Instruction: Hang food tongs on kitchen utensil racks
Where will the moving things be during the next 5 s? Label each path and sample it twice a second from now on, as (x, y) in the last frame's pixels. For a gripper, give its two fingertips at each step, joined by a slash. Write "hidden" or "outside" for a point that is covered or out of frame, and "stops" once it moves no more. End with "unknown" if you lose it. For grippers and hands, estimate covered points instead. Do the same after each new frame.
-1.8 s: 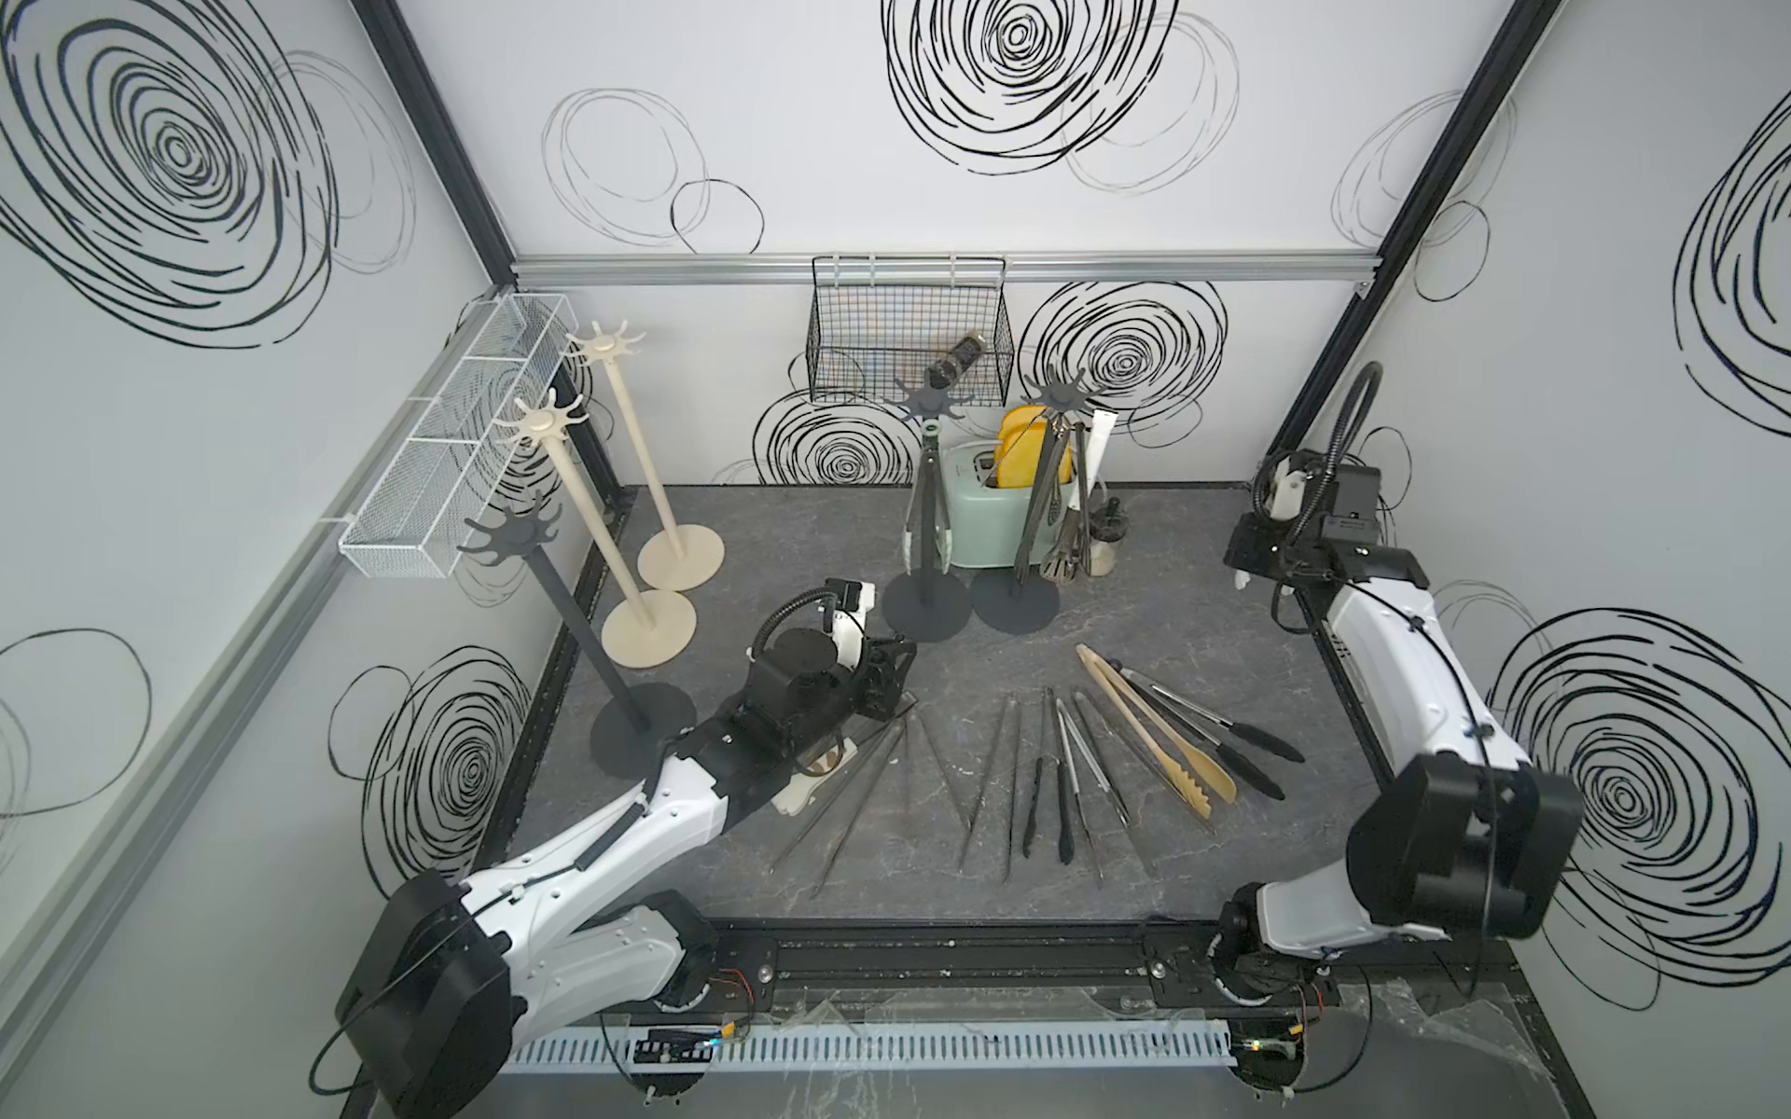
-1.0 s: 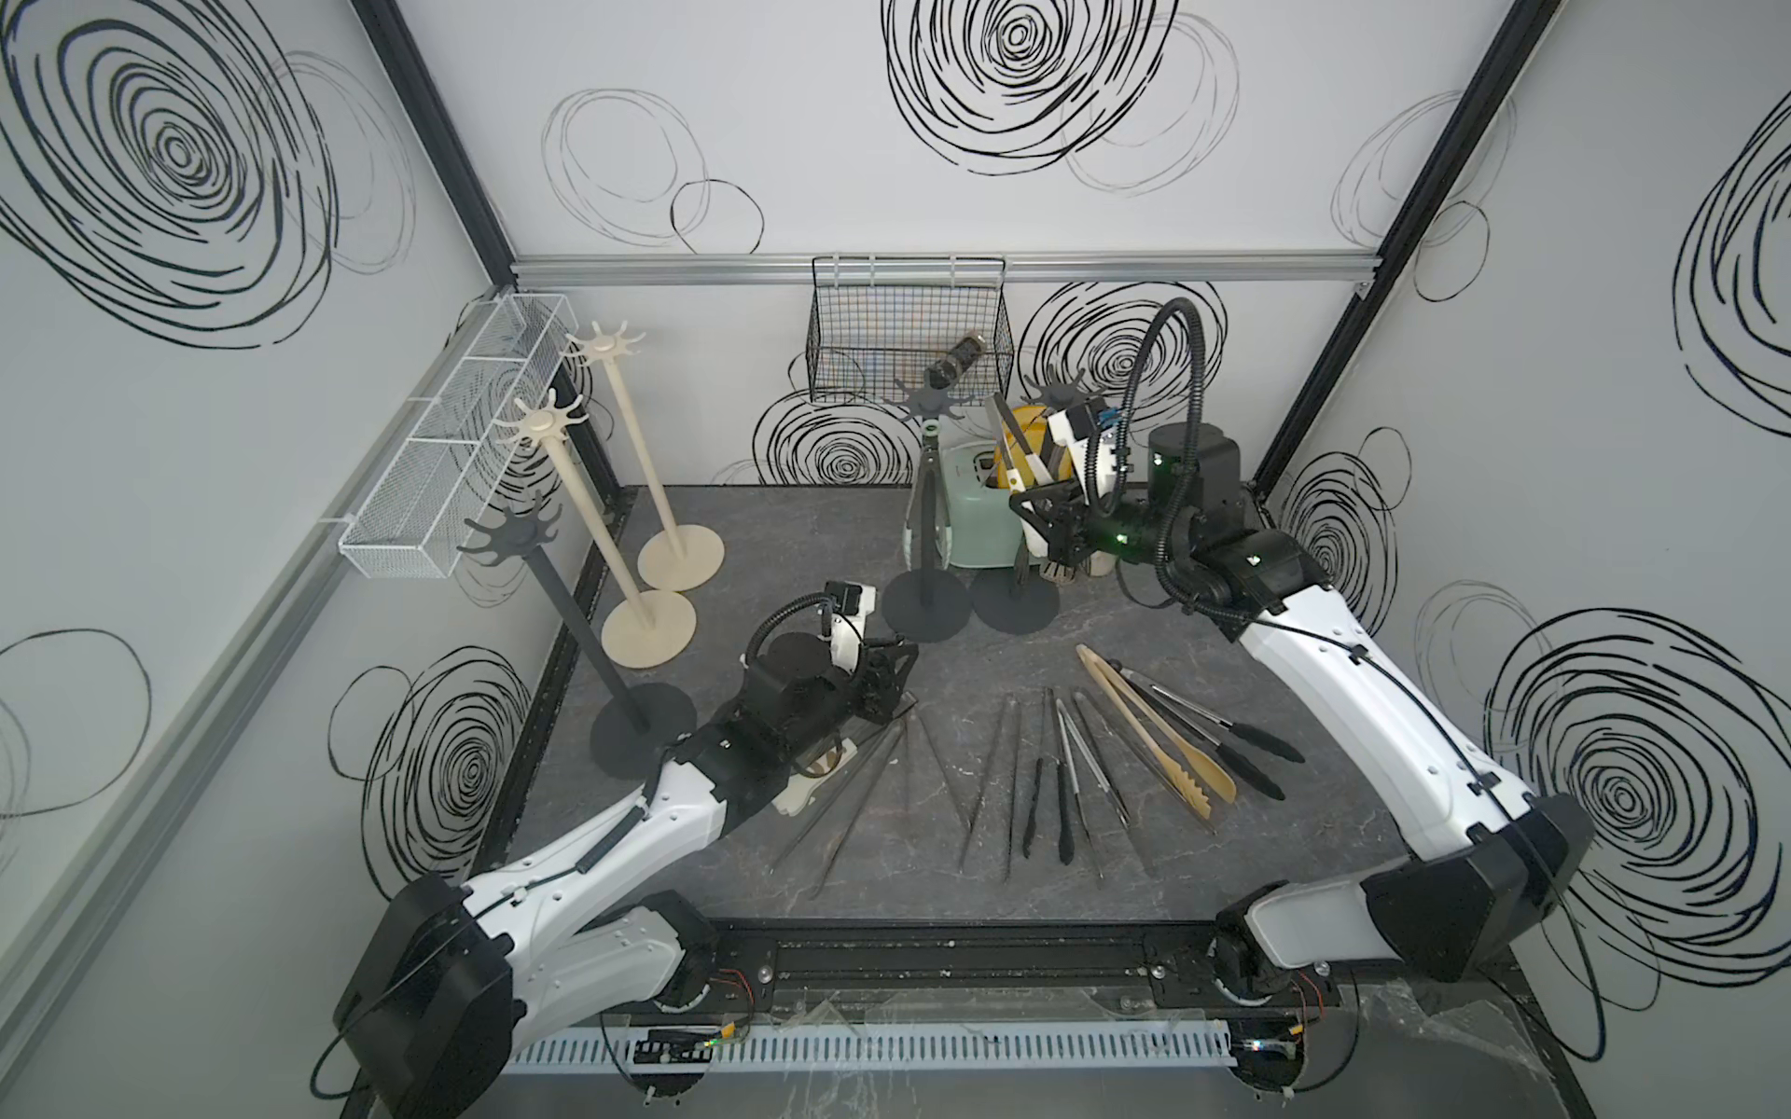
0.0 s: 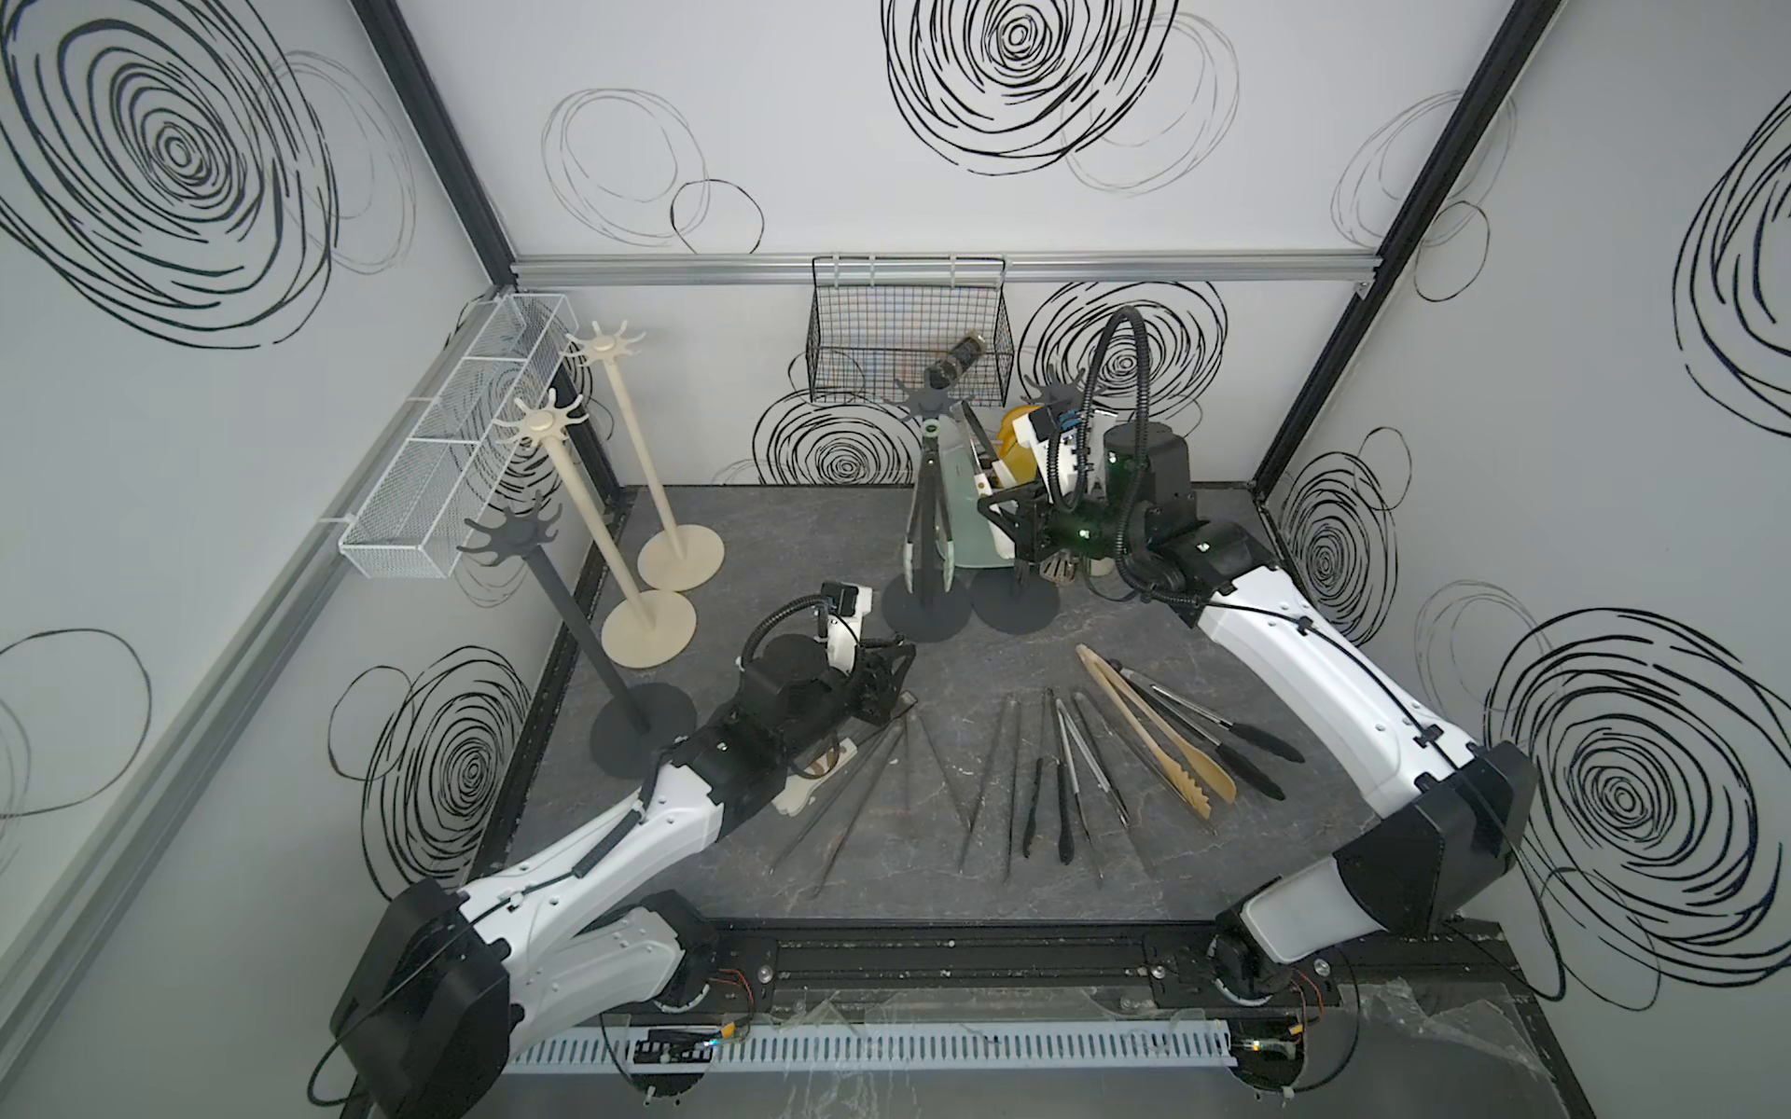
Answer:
short steel tongs: (854, 699) (854, 699) (854, 699) (854, 699) (854, 699) (854, 699) (854, 699) (851, 701) (846, 698) (817, 587) (827, 501)
left gripper: (901, 655)/(912, 699) (901, 655)/(912, 699) (901, 655)/(912, 700) (894, 659)/(906, 703) (870, 669)/(887, 705) (854, 685)/(884, 702) (843, 699)/(880, 716) (844, 698)/(870, 711) (843, 693)/(857, 701) (814, 598)/(828, 605) (821, 520)/(837, 525)
right gripper: (982, 509)/(999, 495) (970, 515)/(987, 502) (955, 521)/(972, 509) (947, 537)/(968, 522) (954, 548)/(982, 529) (996, 573)/(1024, 554) (1058, 587)/(1084, 570) (1076, 593)/(1101, 576) stops

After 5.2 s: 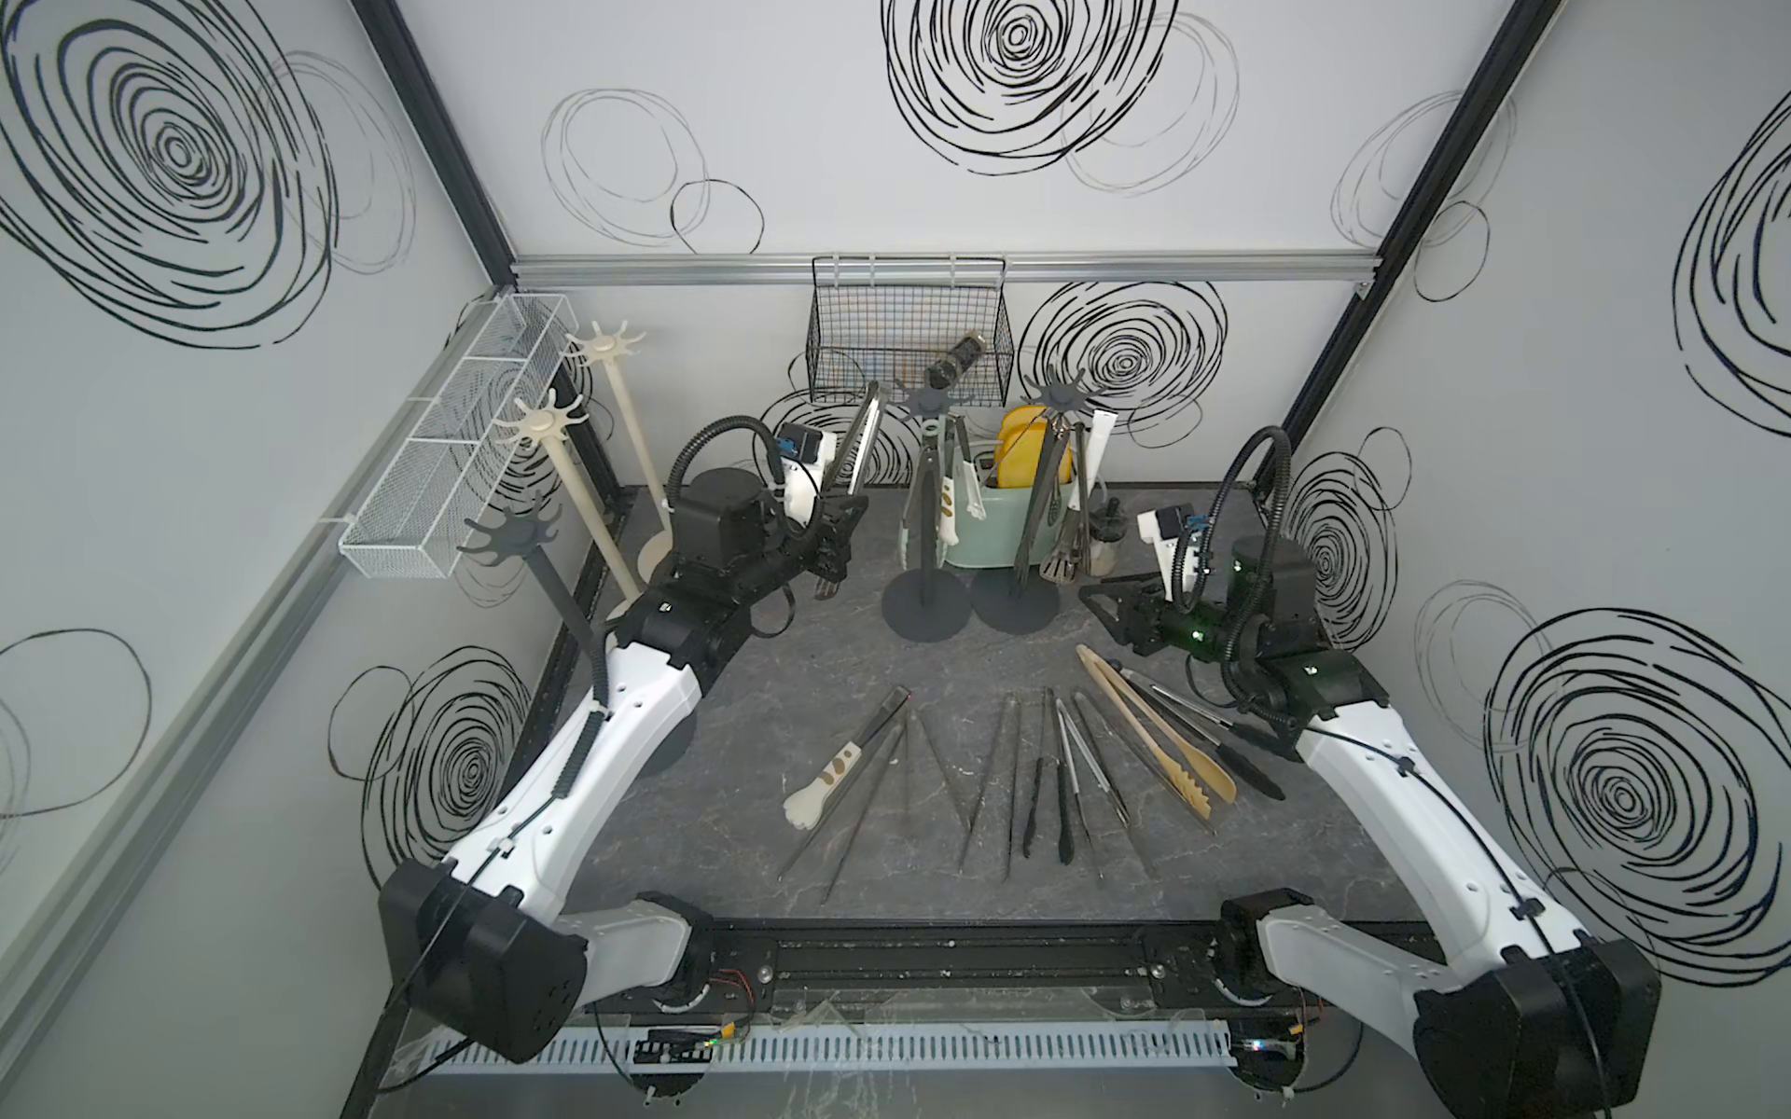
short steel tongs: (845, 490) (870, 492) (873, 490) stops
left gripper: (837, 506)/(854, 512) (862, 506)/(879, 512) (865, 504)/(882, 509) (872, 511)/(889, 516) (880, 514)/(897, 520) (882, 519)/(901, 525) (882, 533)/(905, 544) (879, 547)/(908, 563) (868, 554)/(898, 568) (703, 630)/(735, 625) (561, 693)/(595, 672)

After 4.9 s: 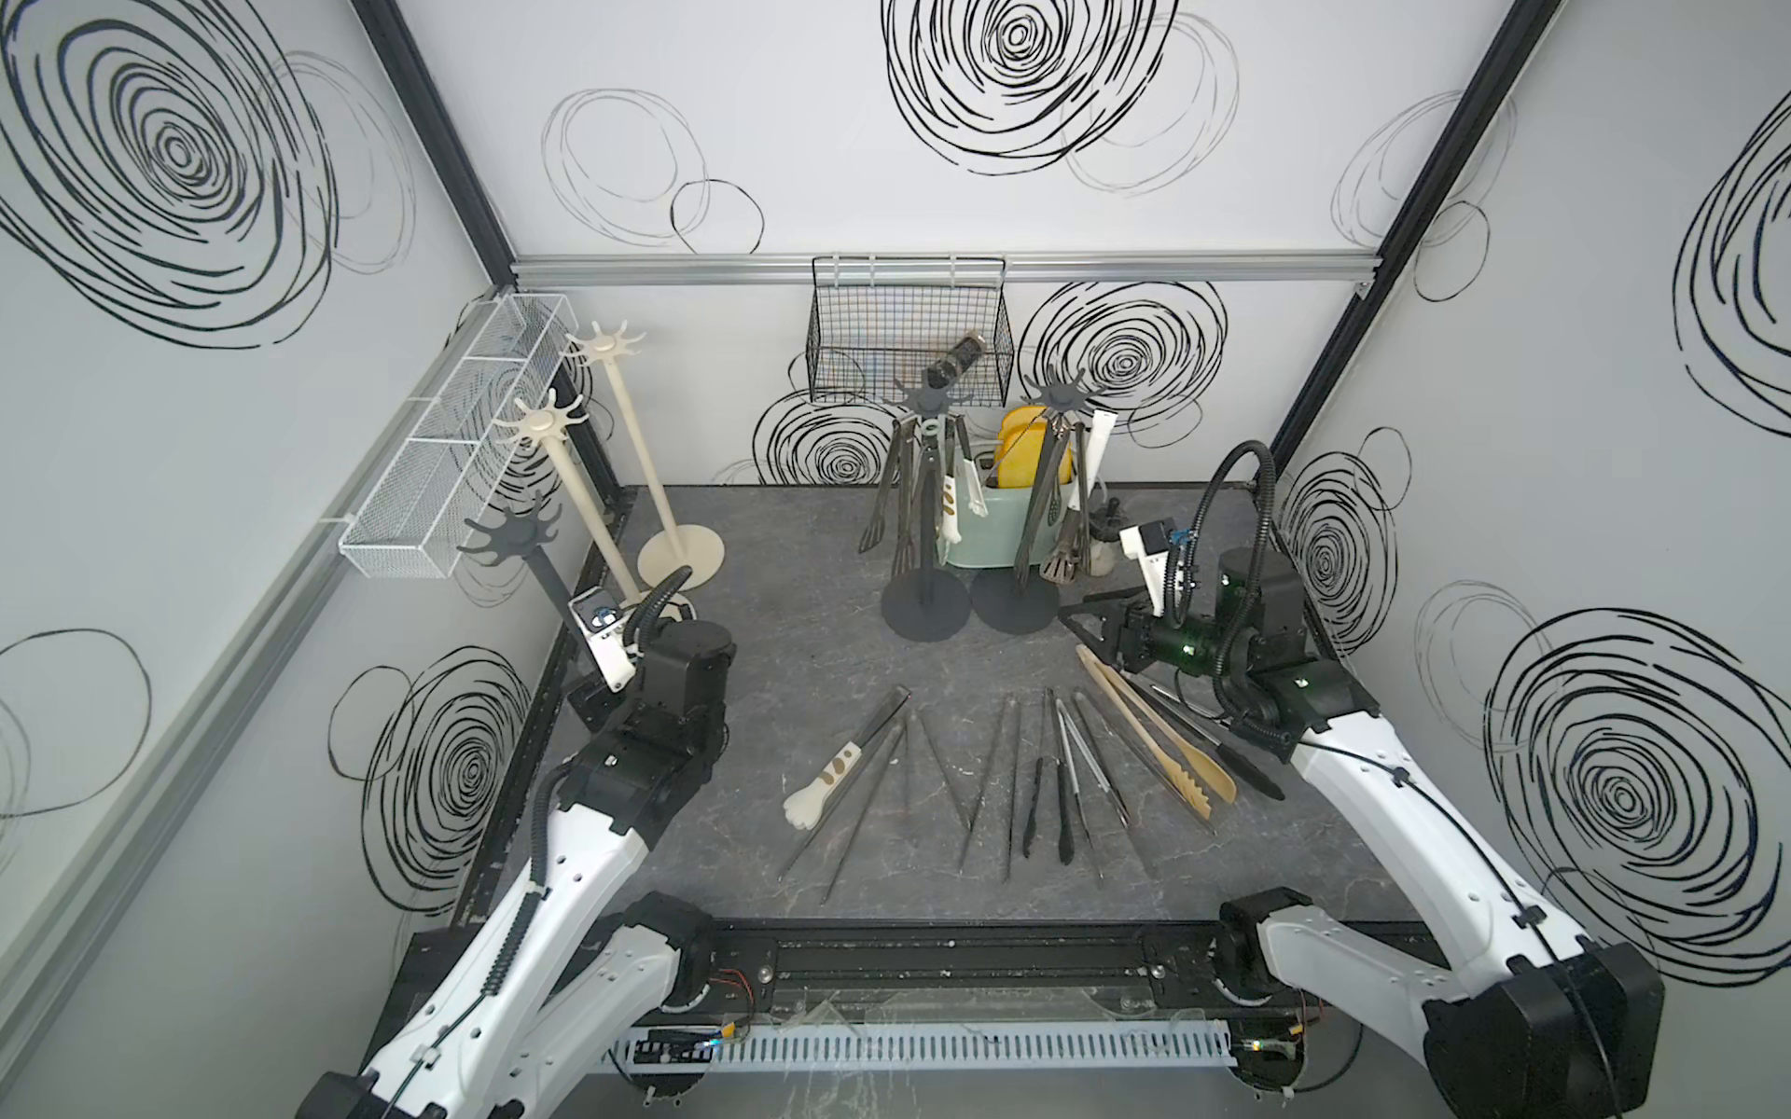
dark grey utensil rack: (590, 652) (590, 652) (589, 652) (596, 647) (650, 622) (714, 584) (788, 526) (817, 519) stops
left gripper: (571, 691)/(604, 671) (528, 691)/(566, 667) (524, 651)/(561, 634) (572, 621)/(592, 616) (632, 595)/(653, 593) (699, 557)/(721, 557) (774, 506)/(796, 506) (806, 502)/(828, 502) stops
right gripper: (1061, 615)/(1086, 596) (1064, 613)/(1089, 593) (1067, 612)/(1093, 593) (1073, 610)/(1098, 591) (1077, 612)/(1104, 594) (1082, 611)/(1111, 594) (1091, 606)/(1122, 590) stops

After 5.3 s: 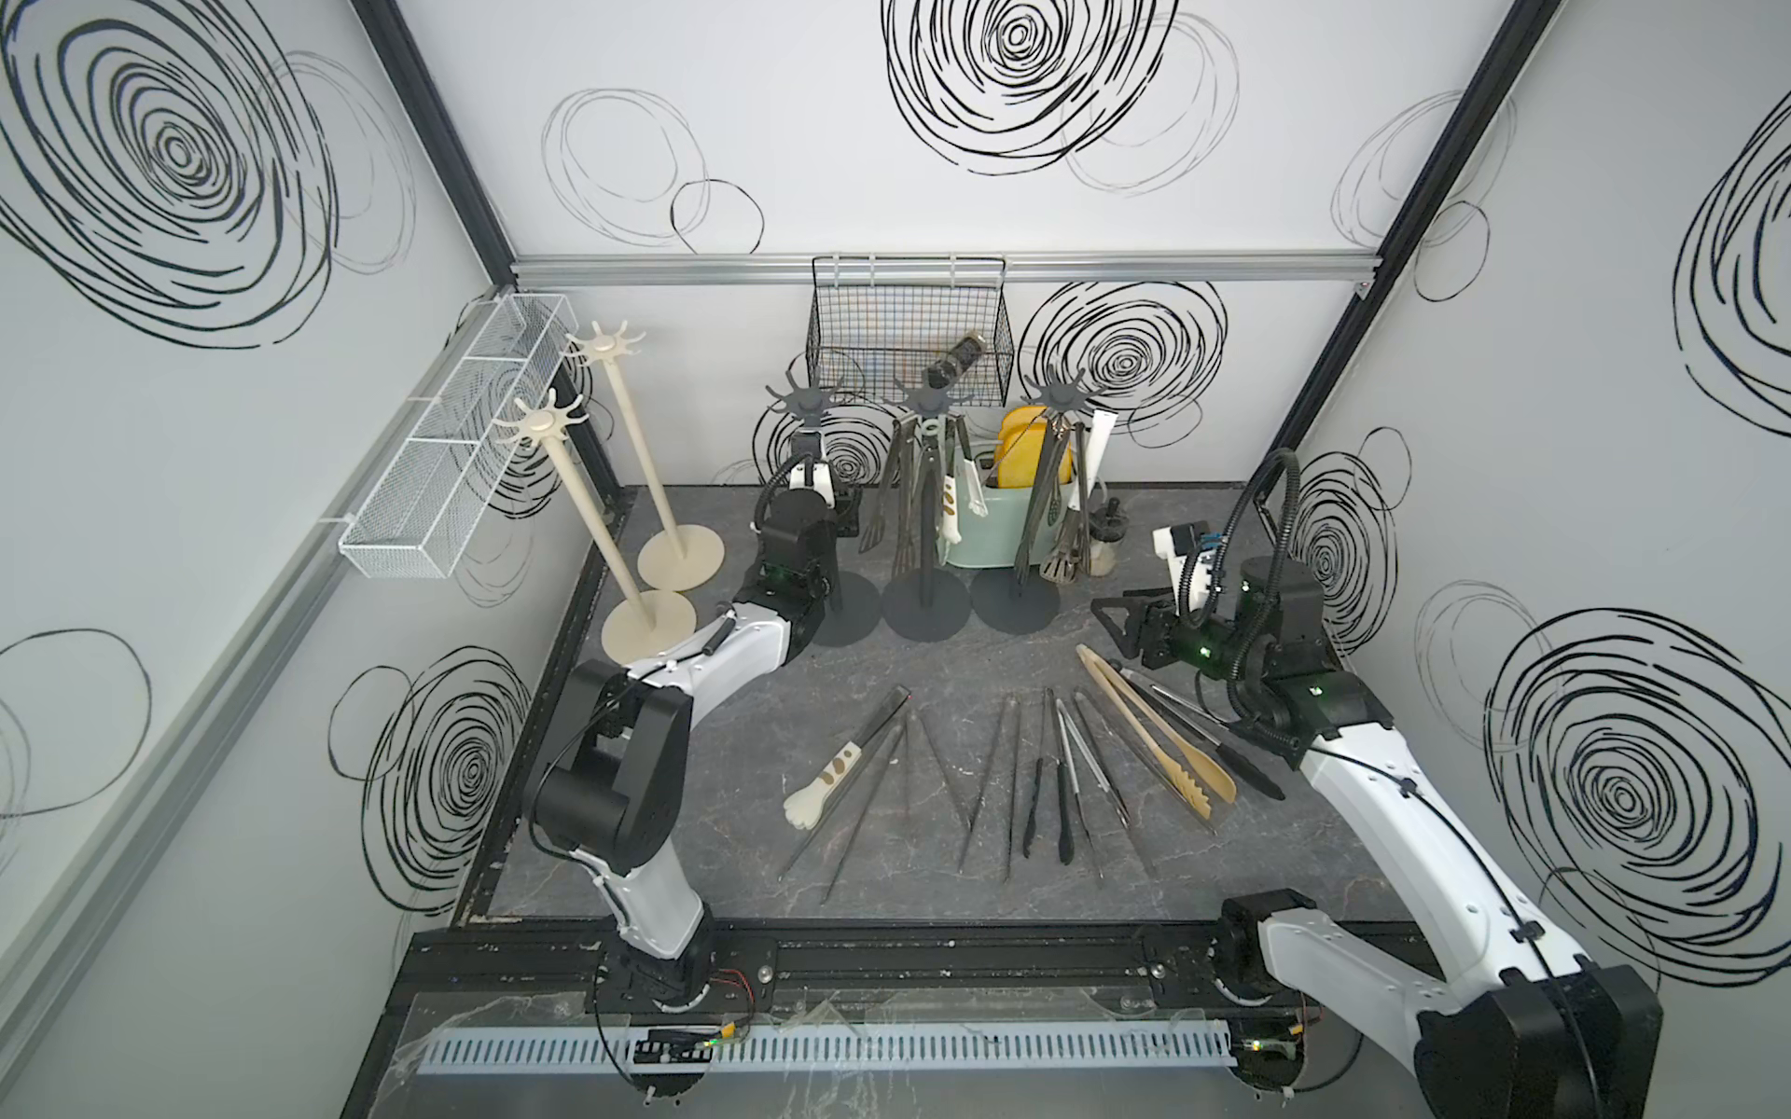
black-tipped steel tongs: (1212, 727) (1212, 727) (1212, 727) (1212, 727) (1212, 727) (1212, 728) (1213, 729) (1214, 730) (1220, 720) (1226, 707) (1208, 661)
left gripper: (814, 506)/(840, 506) (809, 506)/(854, 509) (792, 506)/(831, 520) (790, 571)/(821, 585) (810, 614)/(836, 631) (821, 626)/(845, 646) stops
right gripper: (1094, 604)/(1125, 590) (1094, 604)/(1125, 590) (1105, 621)/(1133, 607) (1164, 615)/(1184, 592) (1202, 654)/(1221, 632) (1206, 684)/(1226, 665) (1196, 701)/(1217, 682) (1186, 718)/(1208, 699) (1195, 712)/(1217, 696) (1209, 699)/(1231, 688) (1197, 654)/(1218, 644)

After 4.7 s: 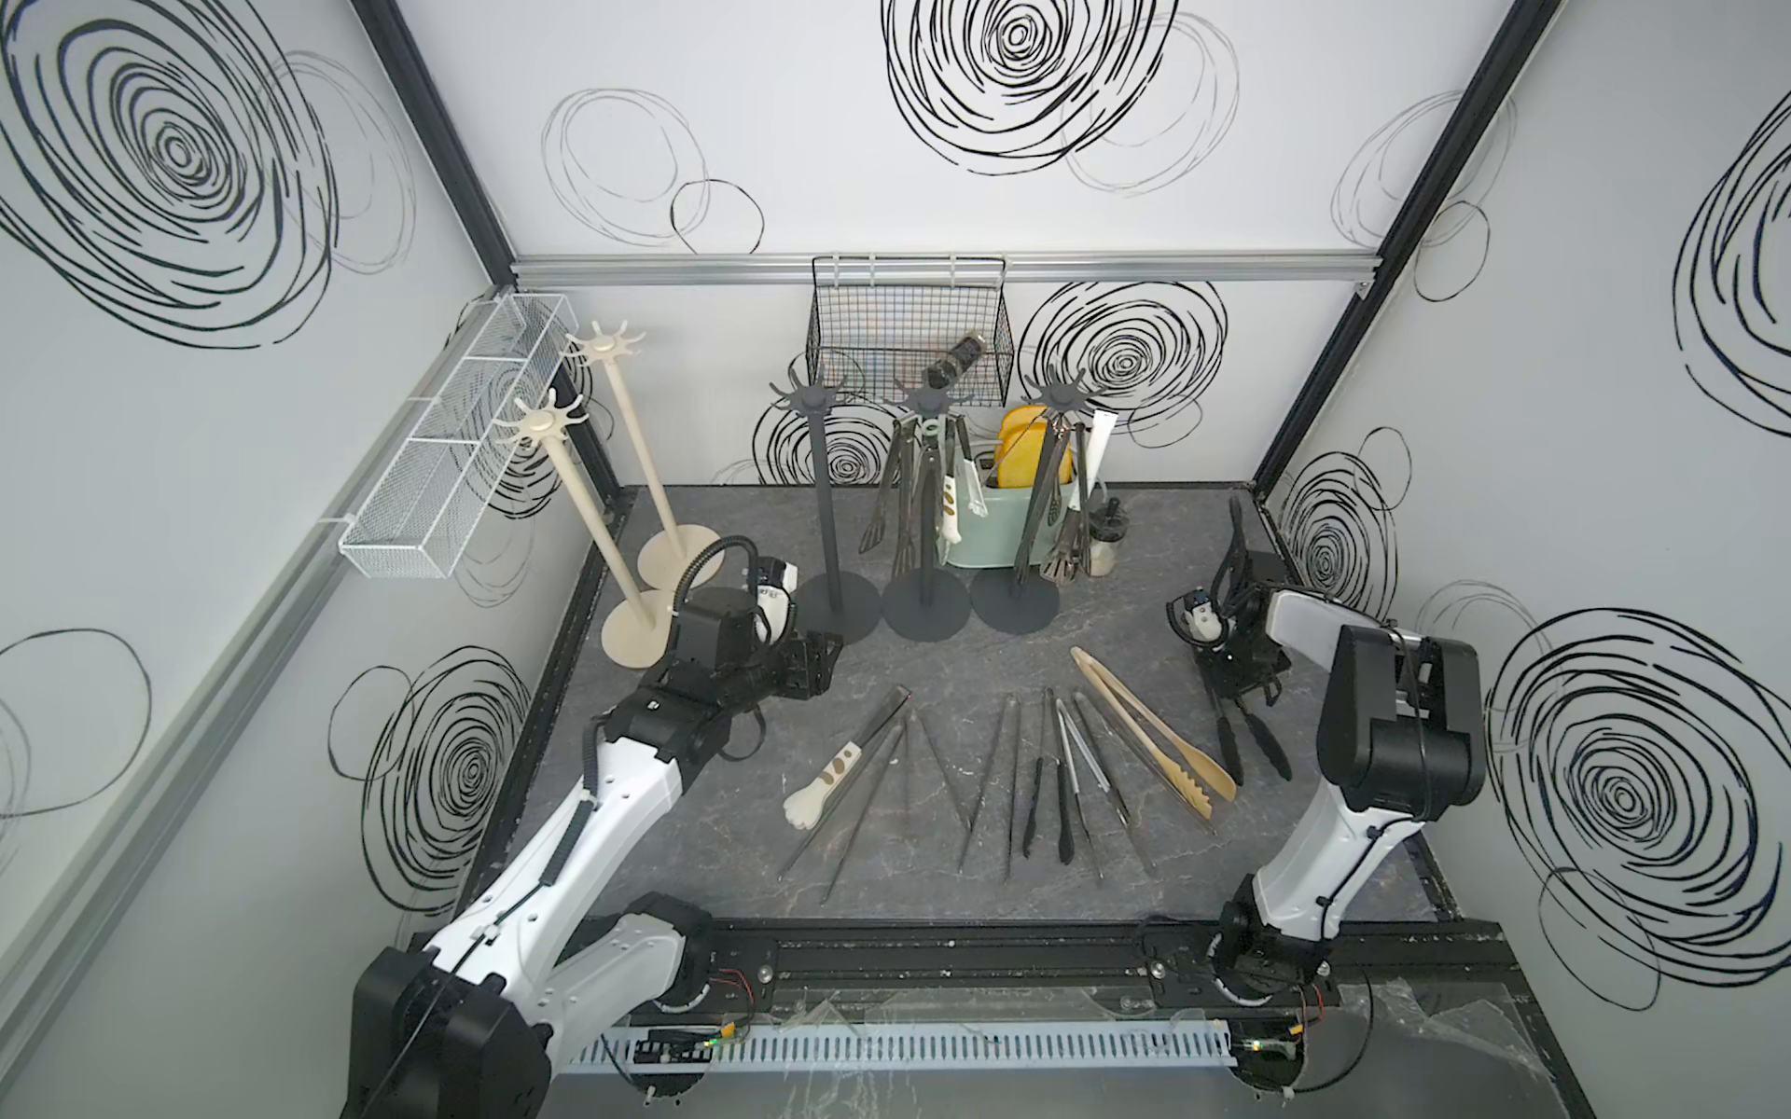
black-tipped steel tongs: (1228, 702) (1195, 634) (1161, 566) (1128, 498) (909, 520) (893, 540) (879, 551) (874, 542) stops
right gripper: (1214, 694)/(1237, 685) (1186, 628)/(1206, 616) (1157, 561)/(1175, 547) (1128, 495)/(1145, 478) (898, 515)/(918, 504) (884, 520)/(907, 509) (868, 526)/(890, 515) (863, 520)/(885, 509) stops

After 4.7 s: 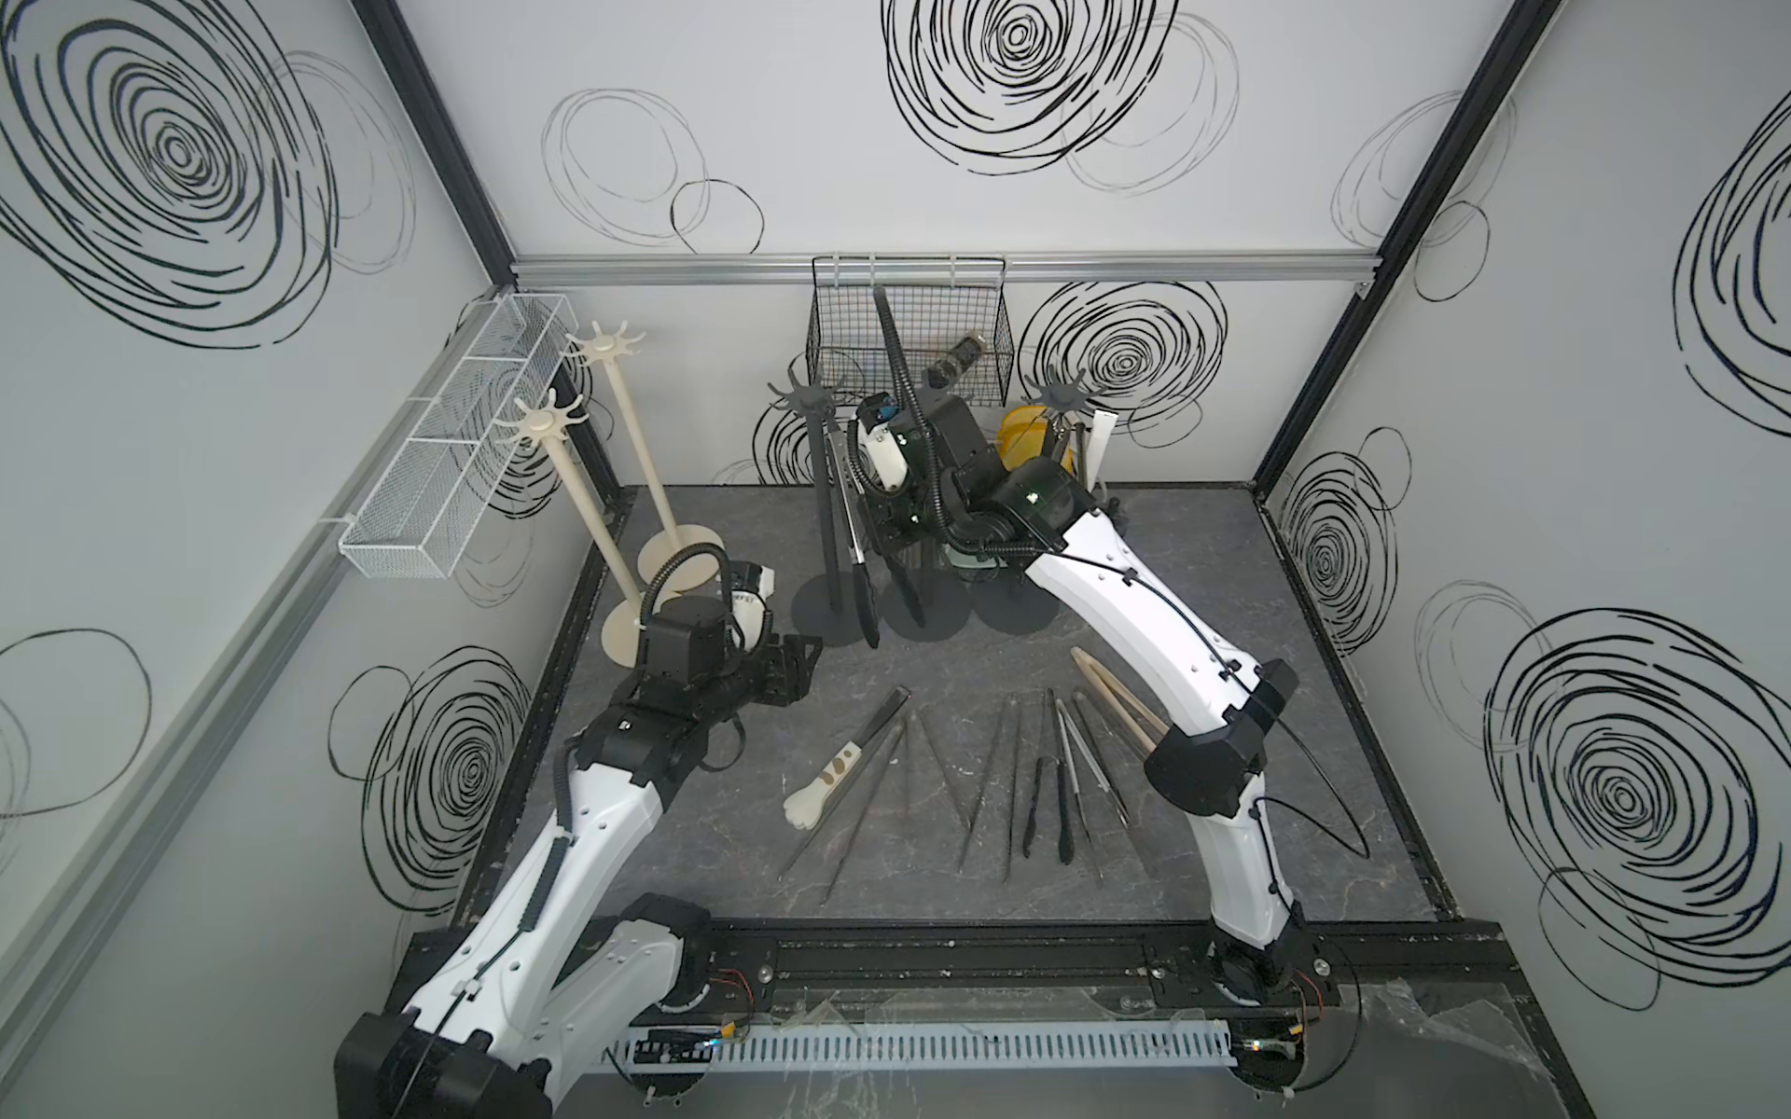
black-tipped steel tongs: (868, 534) (866, 536) (866, 535) (865, 526) (850, 507) (831, 492) stops
left gripper: (806, 635)/(823, 655) (804, 635)/(821, 655) (803, 635)/(820, 655) (802, 635)/(819, 655) (800, 635)/(817, 655) (806, 641)/(823, 660) (841, 718)/(872, 737) (832, 753)/(868, 773) (828, 760)/(863, 780) (837, 764)/(856, 775) (831, 755)/(851, 767)
right gripper: (856, 515)/(879, 504) (853, 520)/(875, 509) (852, 521)/(875, 509) (851, 519)/(879, 501) (848, 520)/(879, 498) (859, 537)/(890, 515) (1029, 565)/(1058, 545) (1086, 586)/(1111, 569) stops

